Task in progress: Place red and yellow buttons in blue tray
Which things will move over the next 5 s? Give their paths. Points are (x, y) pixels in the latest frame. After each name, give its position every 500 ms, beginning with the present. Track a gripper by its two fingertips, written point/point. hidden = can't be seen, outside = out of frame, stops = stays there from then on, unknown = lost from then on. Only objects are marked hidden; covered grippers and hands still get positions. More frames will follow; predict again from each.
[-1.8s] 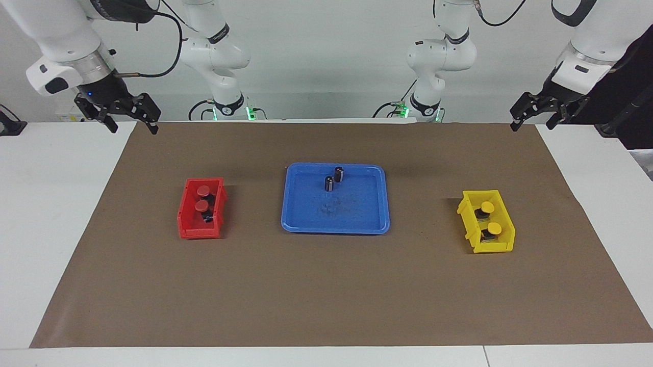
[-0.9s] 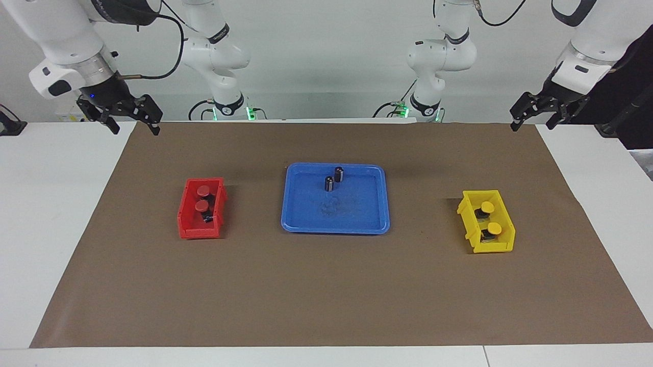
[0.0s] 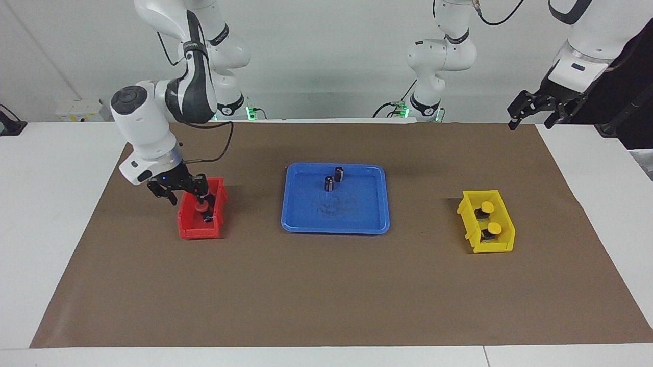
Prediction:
red push button: (204, 210) (204, 210) (204, 210) (203, 210) (198, 206) (245, 202) (307, 203) (328, 206) stops
yellow push button: (491, 231) (491, 231) (491, 231) (491, 231) (491, 231) (491, 231) (491, 231) (491, 231) (491, 231) (485, 225) (459, 217)
robot's left gripper: (514, 127)/(547, 126) (510, 121)/(544, 120) (511, 121)/(545, 119) (513, 122)/(547, 120) (517, 129)/(552, 127) (500, 191)/(529, 189) (494, 218)/(515, 217) (490, 230)/(510, 228) (487, 233)/(507, 231) (494, 231)/(507, 230) (458, 218)/(471, 215)
robot's right gripper: (175, 202)/(200, 202) (186, 207)/(207, 206) (191, 205)/(210, 204) (194, 208)/(209, 207) (189, 203)/(203, 202) (227, 200)/(241, 199) (306, 198)/(319, 199) (321, 204)/(333, 205) (310, 204)/(333, 207) (226, 200)/(251, 201) (193, 189)/(216, 186)

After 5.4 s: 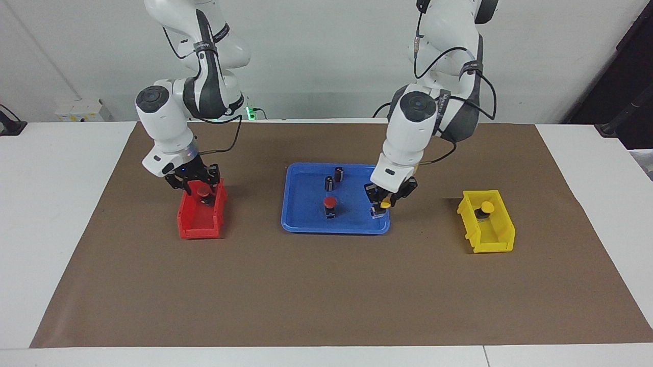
red push button: (205, 195) (205, 195) (205, 195) (204, 194) (251, 196) (298, 198) (302, 207) stops
yellow push button: (381, 207) (358, 203) (355, 205) stops
robot's left gripper: (378, 208)/(390, 205) (353, 203)/(366, 202) (351, 206)/(363, 205) (348, 206)/(367, 204) (378, 193)/(408, 188) (478, 162)/(511, 162) (511, 162)/(544, 163) (493, 196)/(517, 196) (484, 205)/(507, 205) (481, 207)/(503, 207) (479, 210)/(500, 210)
robot's right gripper: (190, 193)/(213, 191) (189, 193)/(210, 190) (191, 195)/(209, 192) (198, 195)/(211, 192) (221, 191)/(235, 190) (291, 198)/(304, 198) (295, 207)/(308, 207) (277, 206)/(307, 207) (197, 178)/(232, 184) (124, 135)/(161, 139) (114, 136)/(150, 140)

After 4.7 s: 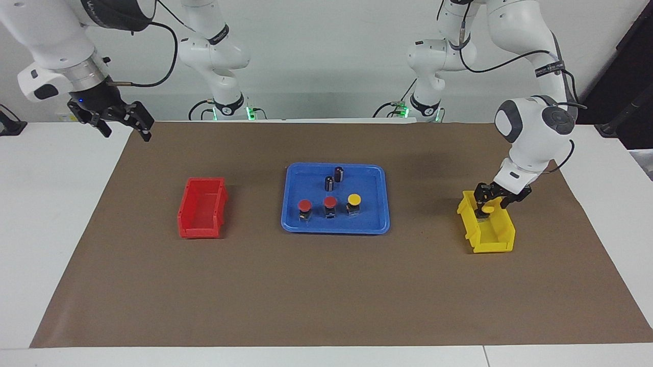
yellow push button: (485, 211) (485, 211) (489, 206) (412, 202) (384, 199) (378, 200) stops
robot's left gripper: (480, 208)/(502, 208) (481, 211)/(495, 211) (495, 201)/(508, 201) (405, 200)/(418, 200) (377, 197)/(390, 197) (372, 197)/(384, 197) (372, 200)/(384, 199) (372, 200)/(384, 199) (369, 200)/(387, 199) (371, 199)/(398, 197) (421, 192)/(452, 190)

